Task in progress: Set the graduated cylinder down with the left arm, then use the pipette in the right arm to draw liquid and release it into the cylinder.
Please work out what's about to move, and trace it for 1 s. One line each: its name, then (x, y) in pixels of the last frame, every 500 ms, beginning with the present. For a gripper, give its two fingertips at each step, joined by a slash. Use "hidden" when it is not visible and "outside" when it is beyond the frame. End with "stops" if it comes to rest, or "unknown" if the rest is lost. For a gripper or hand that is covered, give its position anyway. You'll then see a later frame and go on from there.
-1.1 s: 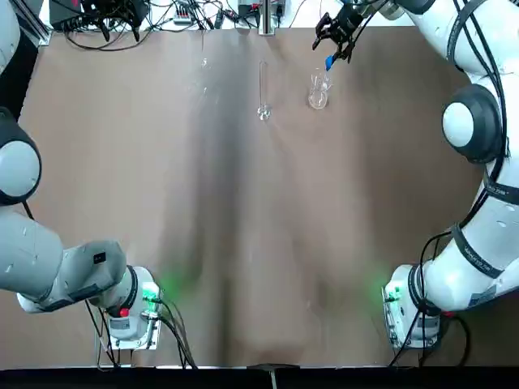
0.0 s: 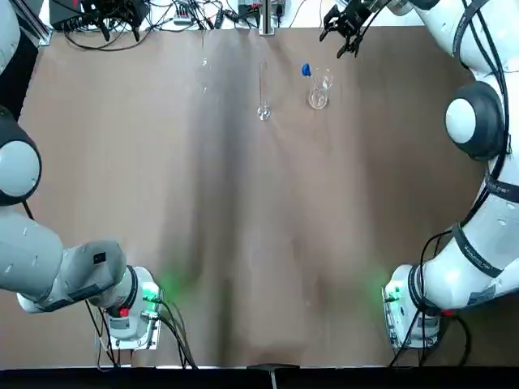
right gripper: (320, 41)/(338, 57) (345, 31)/(366, 41) (373, 22)/(399, 26)

